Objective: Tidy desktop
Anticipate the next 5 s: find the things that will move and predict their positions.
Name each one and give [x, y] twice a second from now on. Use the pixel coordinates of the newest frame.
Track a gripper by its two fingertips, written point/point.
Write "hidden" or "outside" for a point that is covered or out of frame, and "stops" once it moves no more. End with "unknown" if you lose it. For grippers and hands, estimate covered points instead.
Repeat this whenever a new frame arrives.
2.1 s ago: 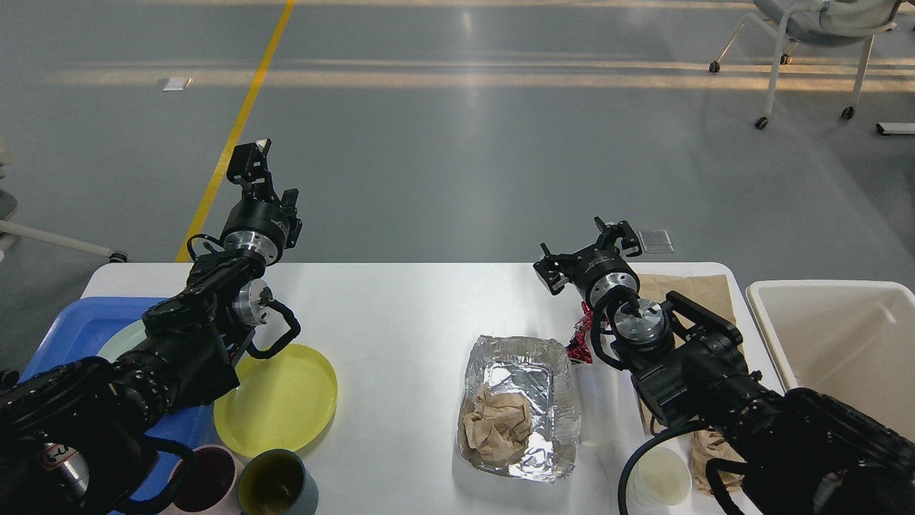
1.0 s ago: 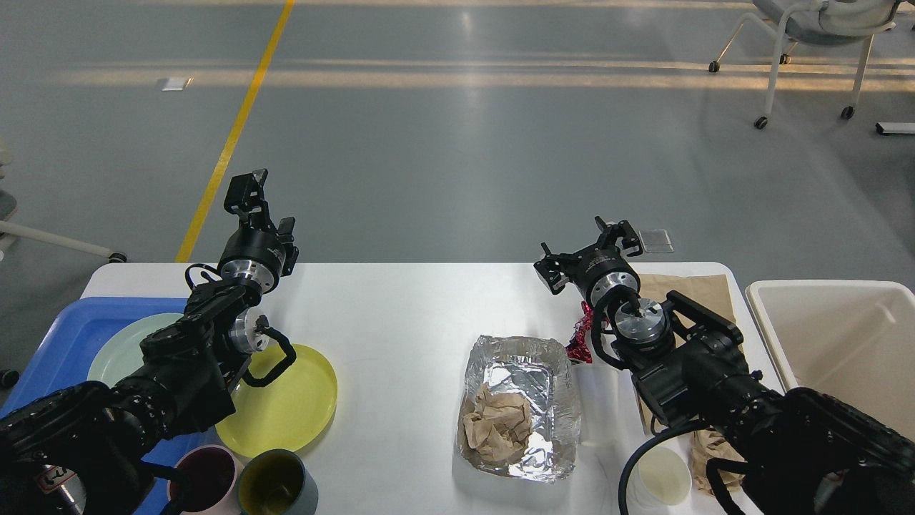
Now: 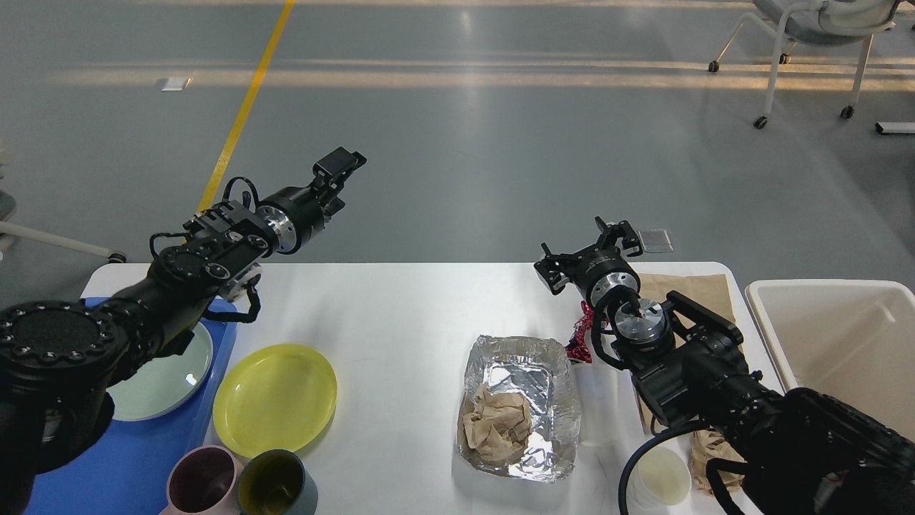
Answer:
robot's left gripper: [362, 157]/[342, 198] [390, 209]/[345, 237] [315, 242]/[246, 252] [256, 246]/[170, 256] [234, 328]/[146, 334] [270, 390]/[198, 395] [306, 350]/[242, 354] [296, 373]/[238, 358] [295, 440]/[252, 401] [261, 459]/[233, 406] [277, 462]/[257, 418]

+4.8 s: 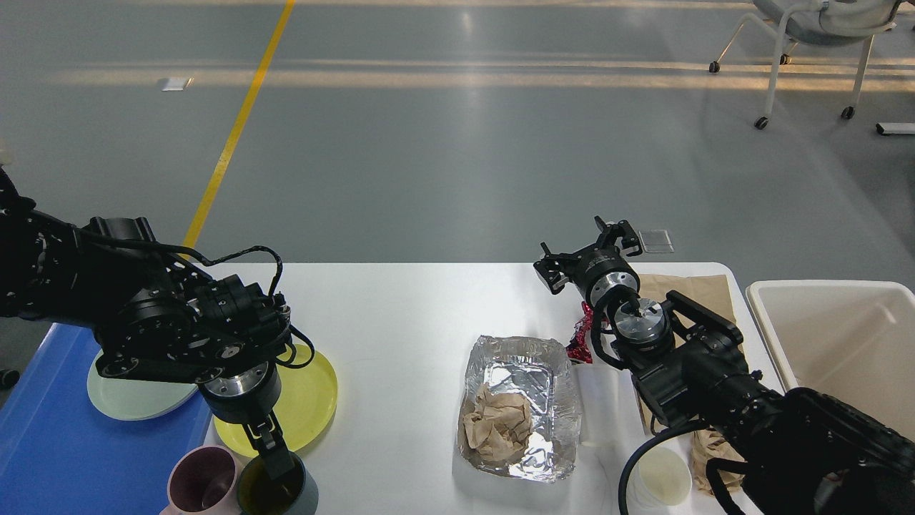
dark teal mug: [279, 488] [279, 488] [284, 486] [289, 484] [294, 451] [282, 378] [270, 305] [181, 202] [101, 254] [39, 378] [5, 447]
robot's left gripper: [280, 461]/[256, 411] [279, 468]/[263, 428] [278, 452]/[273, 439] [276, 451]/[276, 451] [297, 447]/[297, 447] [302, 421]/[302, 421] [269, 306]/[269, 306] [136, 158]/[136, 158] [70, 209]/[70, 209] outside outside

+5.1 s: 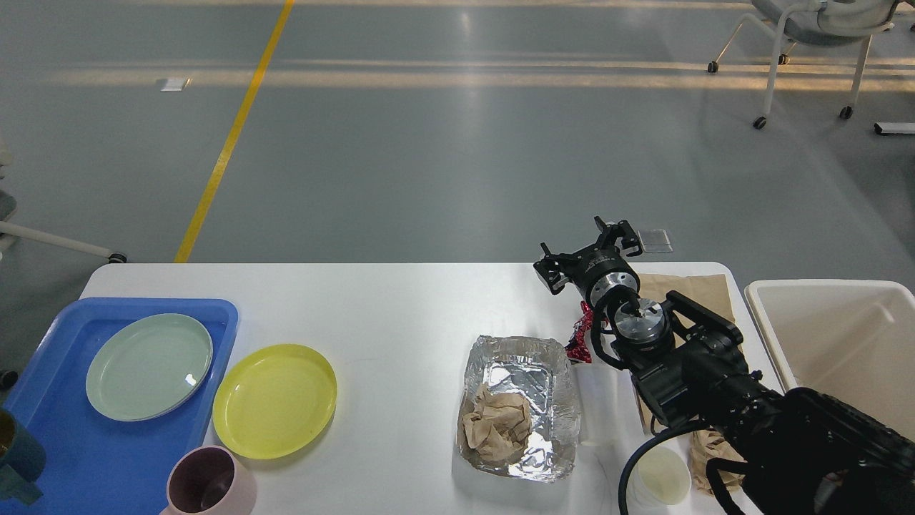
dark teal mug: [7, 454] [0, 479] [4, 472] [11, 476] stops
robot's left gripper: outside outside outside outside [20, 468]/outside [113, 377]/[52, 388] [153, 269]/[83, 271] [181, 189]/[104, 180] [193, 151]/[111, 140] [209, 224]/[127, 204] [207, 283]/[125, 260]

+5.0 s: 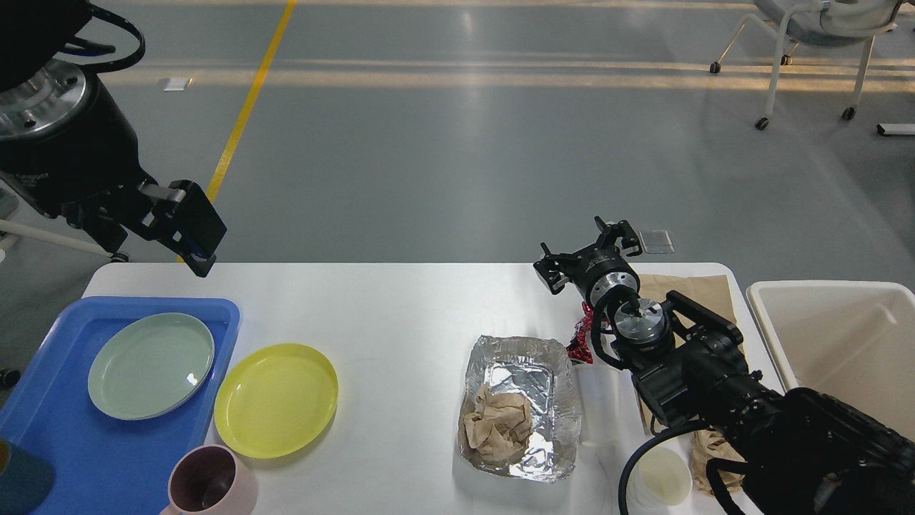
pink mug: [210, 485] [210, 485] [210, 485] [210, 485] [210, 485] [210, 485] [210, 486] [213, 499] [215, 501] [209, 479] [187, 442]
robot's left gripper: [207, 277]/[125, 254] [186, 340]/[109, 316] [195, 370]/[123, 347] [161, 447]/[87, 423] [164, 463]/[93, 445] [201, 476]/[135, 463] [201, 475]/[158, 466] [187, 503]/[185, 503] [185, 505]/[185, 505] [176, 478]/[176, 478] [150, 455]/[150, 455]

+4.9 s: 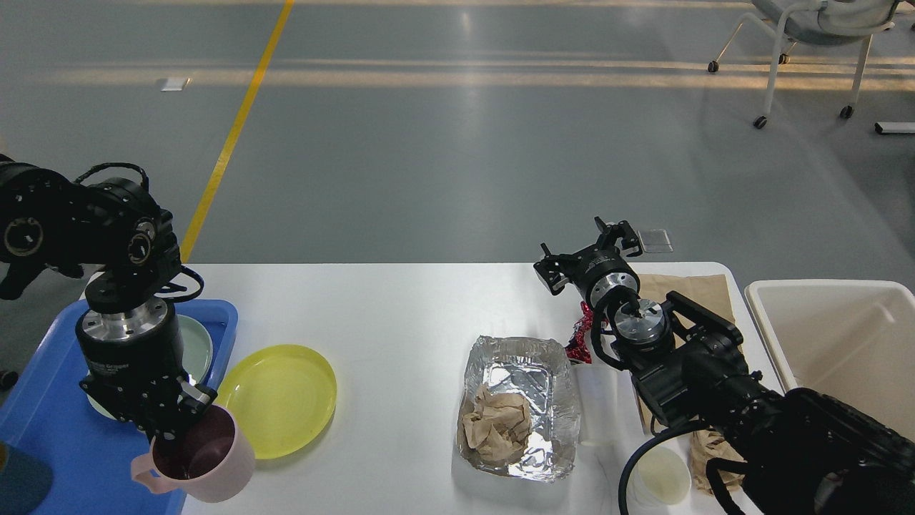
pink mug: [199, 454] [158, 413] [122, 402] [88, 397] [54, 403] [65, 457] [97, 467] [124, 474] stops
robot's left gripper: [166, 447]/[166, 447] [118, 429]/[118, 429] [85, 326]/[85, 326] [48, 296]/[48, 296] outside [28, 474]/[28, 474] [56, 474]/[56, 474] [95, 490]/[87, 492] [112, 483]/[46, 504] [72, 454]/outside [129, 364]/[52, 375]

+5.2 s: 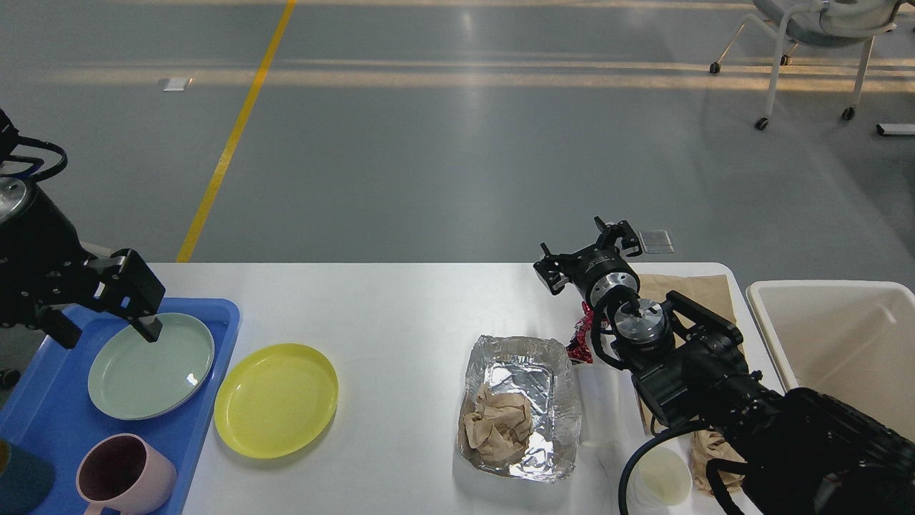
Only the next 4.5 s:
robot's left gripper: [158, 328]/[82, 333] [201, 241]/[121, 232] [202, 271]/[125, 259] [201, 300]/[134, 288] [192, 347]/[130, 337] [236, 330]/[190, 319] [290, 374]/[249, 361] [312, 421]/[274, 410] [329, 435]/[294, 422] [316, 431]/[290, 420]

